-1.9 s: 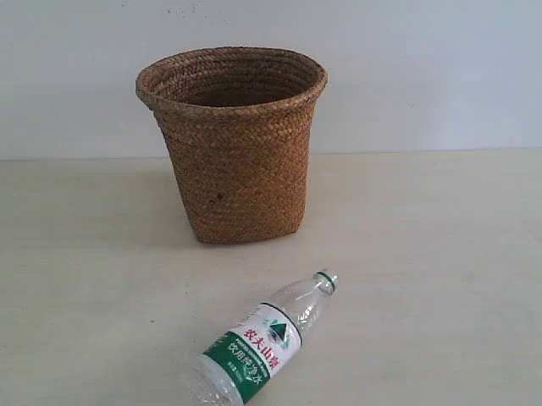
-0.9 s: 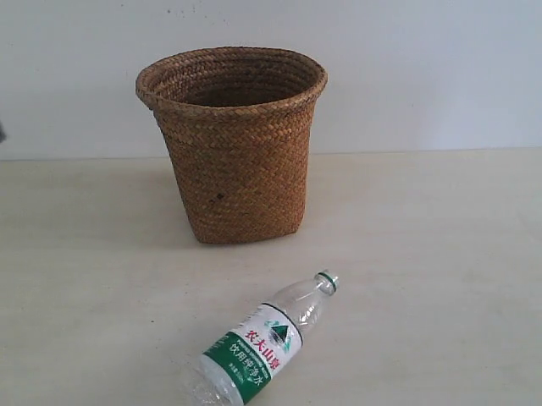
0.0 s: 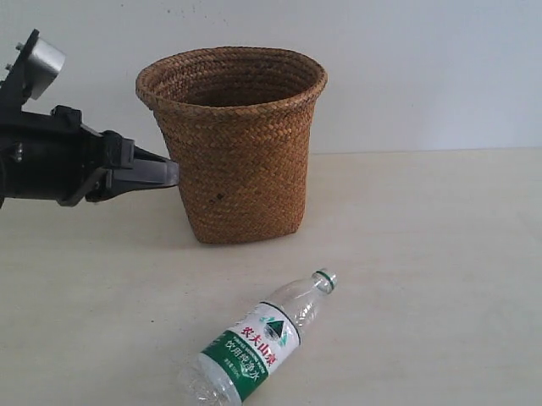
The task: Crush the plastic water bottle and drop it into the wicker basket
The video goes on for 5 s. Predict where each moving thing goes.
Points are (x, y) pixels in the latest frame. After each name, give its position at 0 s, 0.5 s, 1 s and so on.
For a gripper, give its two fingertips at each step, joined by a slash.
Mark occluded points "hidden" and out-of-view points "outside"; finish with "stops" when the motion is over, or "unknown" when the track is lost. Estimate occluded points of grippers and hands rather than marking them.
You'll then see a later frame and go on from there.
clear plastic water bottle: (257, 343) (258, 344) (258, 344) (258, 344) (258, 344) (257, 344) (257, 343) (258, 344) (258, 344) (252, 343) (239, 338)
robot's left gripper: (174, 174)/(177, 173) (165, 168)/(167, 168) (170, 100)/(172, 101) (112, 126)/(115, 129) (115, 193)/(118, 196) (199, 192)/(201, 194) (227, 238)/(235, 255) (299, 207)/(316, 236) (311, 250)/(331, 273) (319, 266)/(340, 289) (322, 269)/(342, 288)

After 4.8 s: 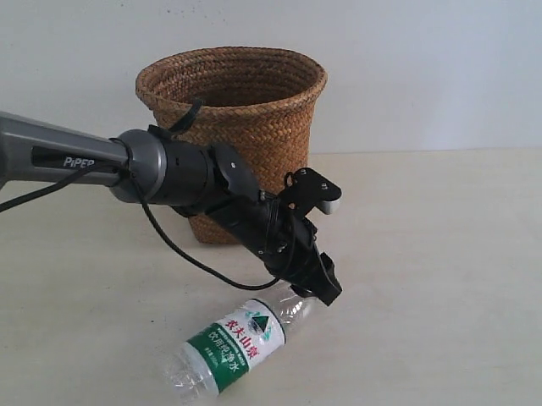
clear plastic water bottle: (242, 340) (233, 336) (224, 331) (217, 324) (224, 323) (241, 339) (264, 340) (258, 322) (220, 320) (200, 325) (201, 333)
brown wicker basket: (234, 145) (234, 145) (234, 145) (233, 144) (227, 140) (222, 140) stops
robot's left gripper: (319, 273)/(340, 295) (322, 278)/(335, 293) (297, 294)/(308, 310) (289, 233)/(307, 243) (261, 223)/(280, 226) (280, 252)/(301, 253) (268, 243)/(289, 237) (217, 227)/(237, 214) (129, 239)/(145, 219) (108, 259)/(124, 237) (110, 271)/(127, 249)

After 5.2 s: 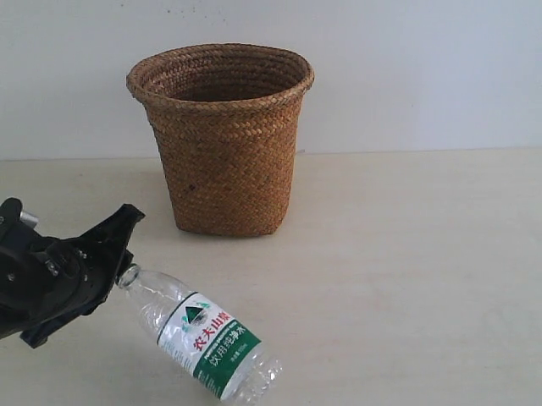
clear plastic water bottle: (202, 338) (218, 321) (248, 305) (229, 343) (246, 322) (242, 328) (237, 334) (242, 327) (245, 325) (235, 340) (241, 330)
robot's left gripper: (113, 273)/(129, 252) (120, 258)/(138, 234) (120, 249)/(148, 245) (160, 256)/(161, 287) (160, 264)/(157, 295) (150, 277)/(155, 308) (158, 288)/(163, 321) (172, 291)/(171, 325) (141, 259)/(132, 292) (157, 258)/(148, 288) (158, 274)/(149, 303)

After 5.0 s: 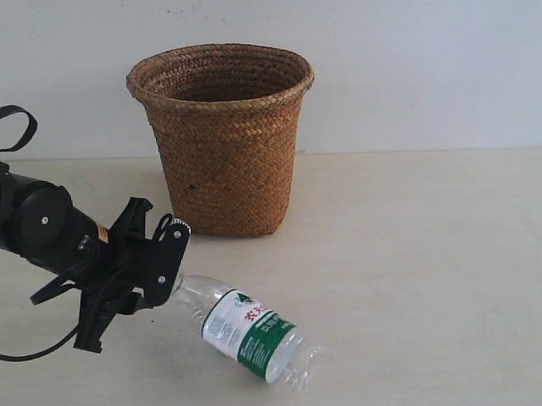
clear plastic water bottle: (241, 330) (244, 327) (240, 332) (241, 335) (248, 326) (240, 313) (227, 313) (223, 330) (222, 334) stops
robot's left gripper: (158, 274)/(149, 303) (166, 252)/(151, 297) (170, 261)/(153, 305) (187, 265)/(168, 308) (182, 276)/(171, 304) (154, 317)/(152, 347) (128, 313)/(126, 345) (127, 324)/(123, 358) (130, 321)/(125, 355) stops

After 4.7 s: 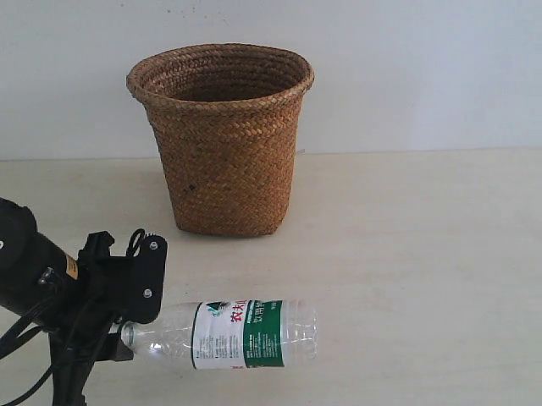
clear plastic water bottle: (223, 334) (222, 335) (222, 336) (224, 330) (224, 341) (229, 338) stops
robot's left gripper: (130, 321)/(125, 355) (130, 321)/(125, 355) (130, 321)/(125, 355) (131, 319)/(126, 353) (134, 338)/(128, 371) (141, 324)/(137, 357) stops
robot's right gripper: outside outside (423, 203)/(423, 203) (299, 233)/(300, 233) (268, 276)/(268, 276) (245, 306)/(245, 306) (250, 300)/(250, 300) (258, 328)/(258, 328) (259, 340)/(259, 340) (261, 345)/(261, 345) (263, 345)/(264, 345)

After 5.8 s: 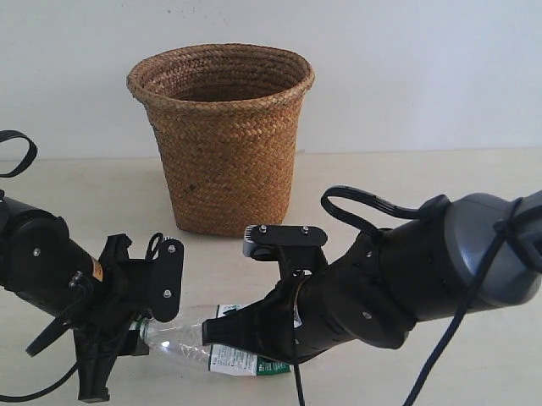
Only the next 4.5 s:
clear plastic water bottle: (233, 341) (232, 339) (232, 338) (232, 340) (231, 343) (231, 343) (231, 346) (231, 348) (231, 351) (231, 355)
robot's right gripper: (271, 347)/(271, 347) (281, 331)/(281, 331) (261, 294)/(261, 294) (250, 297)/(250, 297) (233, 310)/(233, 310) (241, 314)/(241, 314) (243, 325)/(243, 325) (247, 331)/(248, 331) (251, 342)/(252, 342) (253, 348)/(253, 348)

